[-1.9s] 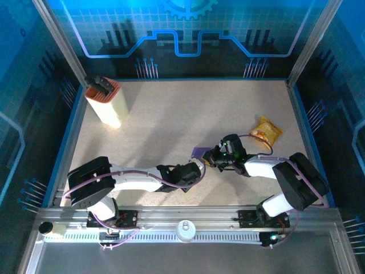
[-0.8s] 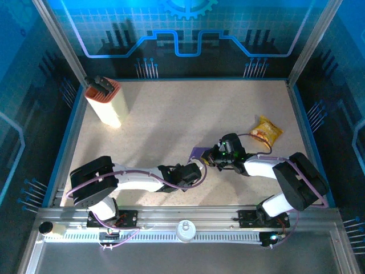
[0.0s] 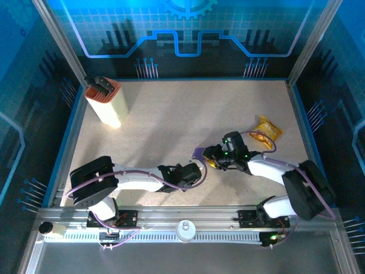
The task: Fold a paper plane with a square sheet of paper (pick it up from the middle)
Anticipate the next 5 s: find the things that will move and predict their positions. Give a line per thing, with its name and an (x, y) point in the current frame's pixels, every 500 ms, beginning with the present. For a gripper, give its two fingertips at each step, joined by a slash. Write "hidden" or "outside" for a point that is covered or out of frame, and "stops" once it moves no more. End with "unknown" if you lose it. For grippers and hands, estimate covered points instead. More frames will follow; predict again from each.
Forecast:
robot's left gripper: (187, 173)/(188, 174) (188, 176)/(189, 177) (191, 176)/(192, 176) (195, 176)/(196, 176) stops
robot's right gripper: (203, 155)/(208, 160) (224, 153)/(232, 161) (223, 165)/(230, 169) (210, 168)/(211, 168) (202, 162)/(202, 163) (202, 160)/(202, 161) (203, 157)/(204, 158) (202, 160)/(202, 160) (199, 159)/(199, 159) stops

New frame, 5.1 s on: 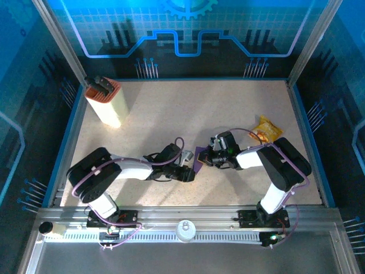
robot's left gripper: (191, 176)/(195, 177) (186, 168)/(192, 167) (193, 170)/(197, 168) (194, 173)/(194, 173) (192, 175)/(194, 175) (190, 178)/(192, 178) (192, 169)/(192, 169) (200, 171)/(200, 171) (196, 177)/(197, 177) (192, 183)/(192, 183) (186, 189)/(187, 189)

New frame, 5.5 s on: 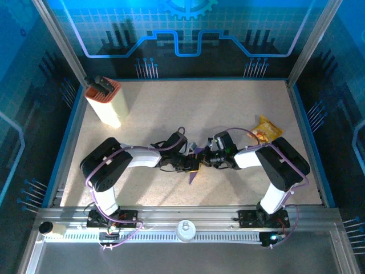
robot's left gripper: (199, 169)/(199, 169) (196, 171)/(197, 171) (194, 174)/(194, 174) (194, 174)/(194, 174) (194, 174)/(194, 174) (194, 174)/(194, 174) (192, 176)/(192, 176) (198, 171)/(198, 170) (193, 177)/(193, 177) (180, 192)/(180, 192) (174, 187)/(174, 187)
robot's right gripper: (196, 160)/(197, 160) (196, 159)/(197, 160) (194, 162)/(195, 162) (200, 157)/(201, 157) (208, 151)/(208, 151) (211, 143)/(212, 143) (198, 161)/(198, 161) stops

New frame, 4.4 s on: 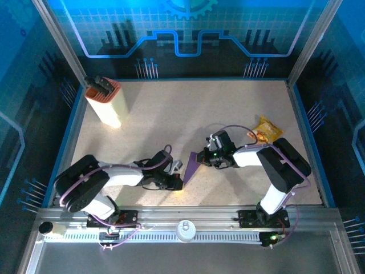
purple folded paper plane: (193, 164) (193, 164) (193, 164) (193, 164) (193, 164) (193, 164) (194, 164) (194, 165) (190, 159) (181, 160) (181, 161)
robot's left gripper: (182, 189)/(183, 189) (174, 190)/(174, 190) (174, 174)/(175, 174) (183, 165)/(186, 164) (185, 165)/(187, 164) (186, 165)/(188, 164) (188, 165)/(191, 164) (191, 166)/(191, 165) (187, 160)/(187, 160) (179, 161)/(179, 161) (178, 162)/(178, 162)
robot's right gripper: (197, 160)/(197, 161) (196, 160)/(197, 160) (202, 152)/(204, 153) (208, 167)/(211, 168) (203, 166)/(204, 167) (202, 169)/(203, 170) (202, 170)/(203, 170) (202, 170)/(203, 170) (201, 164)/(206, 166) (188, 159)/(195, 162) (182, 158)/(188, 162)

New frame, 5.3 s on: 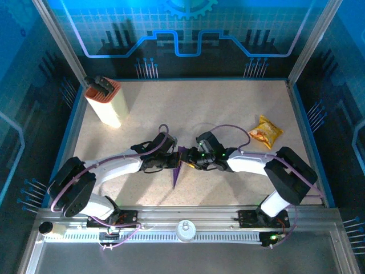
robot's left gripper: (177, 163)/(177, 163) (175, 163)/(179, 163) (172, 168)/(180, 168) (172, 171)/(180, 171) (174, 174)/(182, 175) (174, 175)/(181, 175) (175, 173)/(179, 174) stops
robot's right gripper: (181, 159)/(187, 162) (185, 164)/(186, 165) (185, 166)/(185, 166) (184, 165)/(185, 166) (184, 165)/(185, 166) (184, 165)/(185, 166) (184, 165)/(185, 165) (184, 165)/(185, 166) (184, 166)/(185, 166) (183, 165)/(186, 166) (185, 162)/(188, 164)

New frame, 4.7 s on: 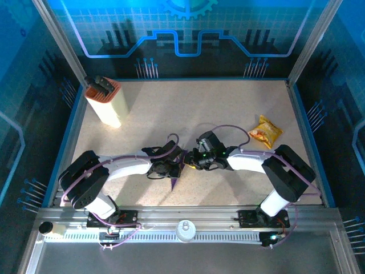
robot's left gripper: (175, 174)/(178, 174) (175, 172)/(177, 173) (172, 167)/(174, 167) (171, 168)/(174, 168) (170, 168)/(177, 168) (169, 169)/(178, 169) (168, 163)/(179, 161) (122, 148)/(143, 140) (109, 142)/(129, 137) (112, 129)/(132, 126) (114, 130)/(133, 127)
robot's right gripper: (184, 162)/(188, 164) (189, 162)/(193, 164) (206, 163)/(211, 165) (207, 165)/(212, 167) (207, 165)/(212, 167) (210, 162)/(215, 165) (219, 159)/(225, 163) (242, 135)/(257, 136) (238, 132)/(251, 130) (238, 128)/(257, 126) (239, 127)/(259, 126)

